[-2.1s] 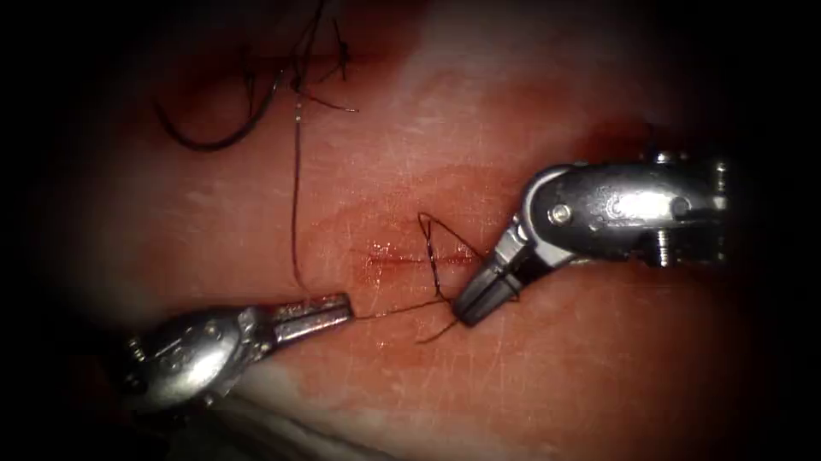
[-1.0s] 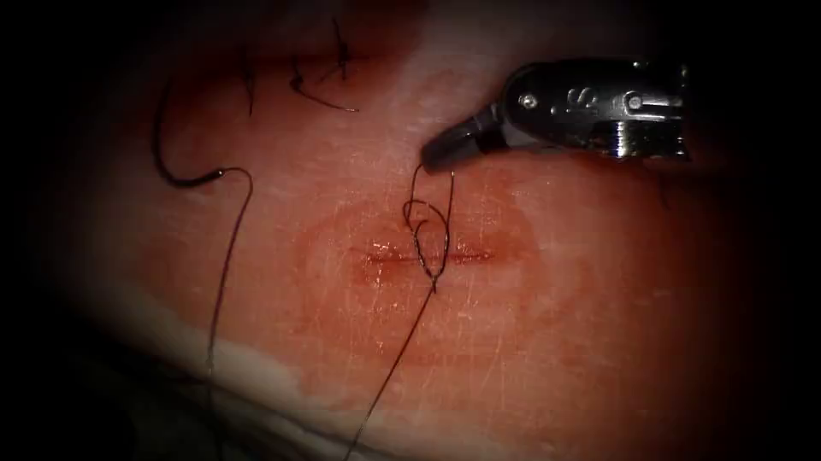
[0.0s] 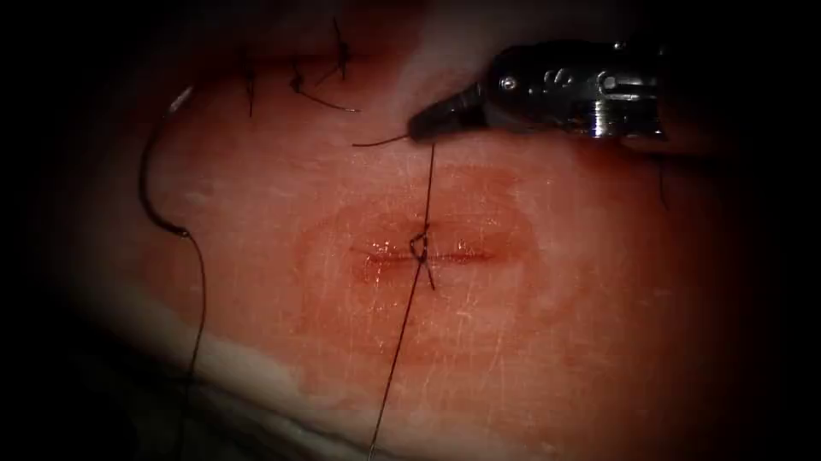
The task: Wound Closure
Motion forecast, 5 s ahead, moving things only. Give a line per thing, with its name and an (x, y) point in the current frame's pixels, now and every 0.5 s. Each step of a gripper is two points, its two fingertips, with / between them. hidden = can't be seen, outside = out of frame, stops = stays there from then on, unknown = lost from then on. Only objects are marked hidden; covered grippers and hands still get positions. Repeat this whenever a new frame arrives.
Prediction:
curved suture needle: (148, 174) (146, 215) (147, 222) (150, 215) (158, 196) (167, 166) (215, 77) (285, 96) (291, 115) (284, 126) (276, 138)
black suture thread: (378, 292) (382, 297) (383, 297) (402, 285) (424, 261) (415, 246) (428, 214) (413, 196) (398, 190) (385, 188) (372, 186)
left gripper: outside outside outside outside outside (422, 241)/(426, 265) (404, 125)/(407, 147) (391, 149)/(394, 165) (379, 173)/(383, 188) (368, 190)/(372, 206) (358, 207)/(362, 224)
right gripper: (409, 124)/(414, 138) (412, 118)/(417, 131) (420, 113)/(424, 128) (440, 112)/(440, 153) (457, 123)/(451, 207) (420, 176)/(415, 268) (382, 223)/(384, 305) (376, 201)/(375, 270) (365, 171)/(358, 223) (352, 143)/(339, 178) (339, 115)/(321, 132)

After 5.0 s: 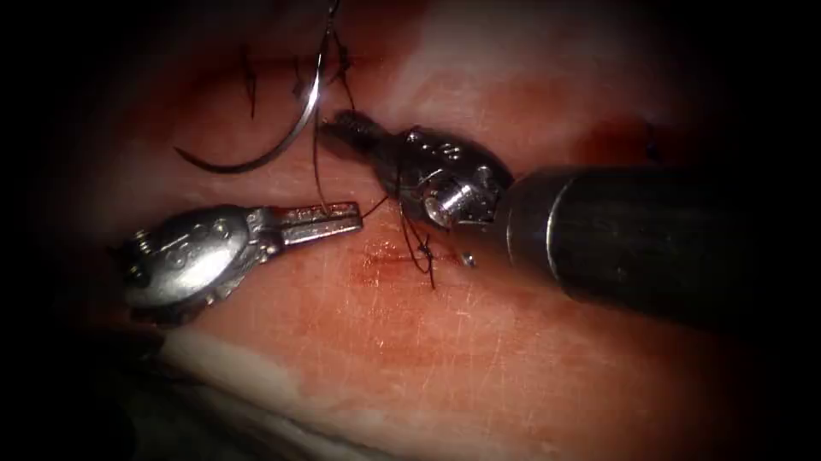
curved suture needle: (276, 138) (274, 140) (273, 142) (274, 130) (278, 95) (283, 60) (270, 59) (247, 80) (232, 92) stops
black suture thread: (372, 186) (374, 182) (377, 179) (382, 176) (389, 175) (397, 173) (409, 183) (424, 201) (432, 213) (430, 218) (428, 223)
left gripper: (358, 207)/(362, 224) (354, 208)/(358, 225) (351, 209)/(355, 226) (350, 192)/(354, 208) (353, 145)/(357, 161) (356, 99)/(359, 115) outside outside outside outside outside
right gripper: (339, 115)/(321, 132) (357, 121)/(343, 136) (376, 126)/(366, 141) (394, 140)/(386, 154) (411, 166)/(403, 181) (428, 193)/(419, 207) (434, 232)/(426, 246) (433, 279)/(425, 293) (426, 316)/(419, 330) (411, 338)/(405, 352) (396, 359)/(390, 373)

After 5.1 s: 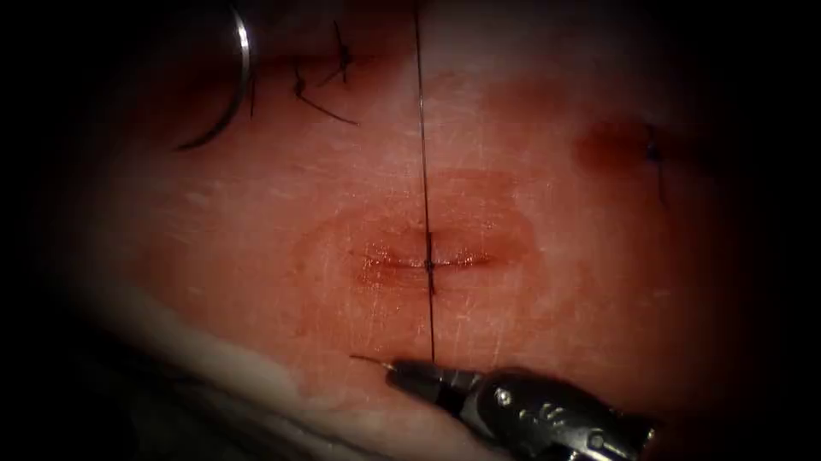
black suture thread: (427, 224) (427, 237) (427, 243) (428, 243) (428, 243) (428, 243) (431, 243) (435, 242) (439, 241) (475, 250) (475, 288)
left gripper: outside outside outside outside outside outside outside outside outside (481, 0)/(485, 4) (662, 58)/(666, 69)
right gripper: (393, 364)/(387, 378) (421, 354)/(399, 423) (463, 257)/(434, 347) (447, 217)/(417, 304) (415, 198)/(385, 278) (383, 178)/(353, 251) (396, 179)/(366, 251) (419, 184)/(391, 258) (443, 190)/(416, 265) (640, 223)/(620, 292) (650, 262)/(629, 334)

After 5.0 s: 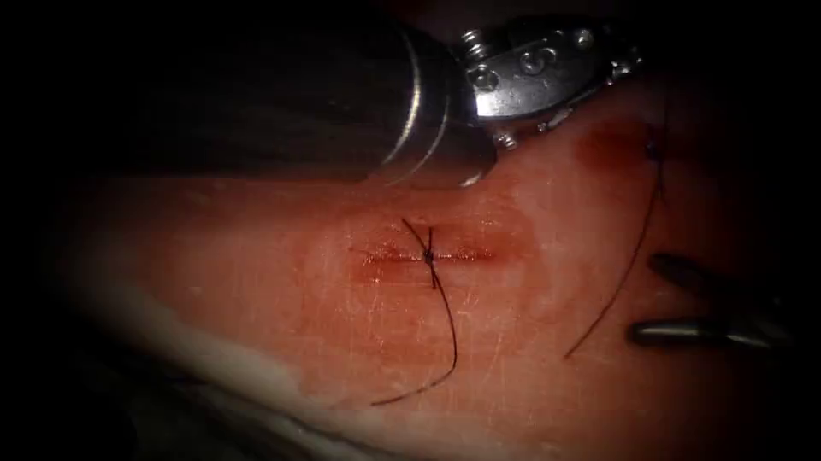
black suture thread: (475, 288) (436, 310) (436, 310) (436, 310) (436, 310) (436, 310) (436, 310) (436, 308) (428, 294) (419, 282) (414, 279)
left gripper: (662, 58)/(666, 69) (626, 46)/(659, 133) (495, 61)/(513, 181) (386, 163)/(387, 301) (377, 304)/(384, 395) (396, 357)/(407, 420) (400, 382)/(407, 416) (397, 392)/(398, 402) (368, 339)/(371, 354) (342, 304)/(344, 320) (332, 298)/(335, 315)
right gripper: (650, 262)/(629, 334) (647, 264)/(625, 334) (644, 260)/(622, 334) (628, 266)/(603, 345) (604, 273)/(579, 356) (596, 273)/(570, 354) (589, 273)/(560, 356) (576, 276)/(546, 362) (522, 284)/(503, 374) (447, 270)/(434, 364) (394, 248)/(379, 338)

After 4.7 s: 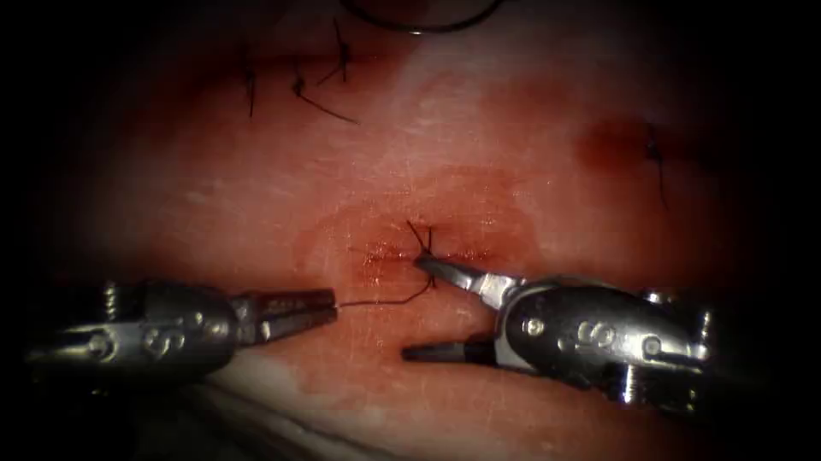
black suture thread: (416, 279) (414, 278) (413, 276) (413, 272) (416, 267) (430, 260) stops
left gripper: (333, 297)/(336, 314) (332, 299)/(334, 316) (331, 301)/(334, 318) (332, 302)/(335, 319) (317, 289)/(319, 307) (239, 215)/(241, 233) (171, 129)/(173, 140) (169, 122)/(190, 201) (180, 99)/(202, 198) (310, 139)/(320, 262) (336, 183)/(334, 296)
right gripper: (416, 260)/(402, 353) (379, 241)/(364, 327) (354, 245)/(343, 304) (336, 266)/(334, 284) (358, 270)/(356, 296) (436, 243)/(421, 339) (516, 220)/(494, 323) (514, 219)/(493, 321) (529, 216)/(507, 320) (588, 207)/(561, 313) (642, 213)/(612, 317)

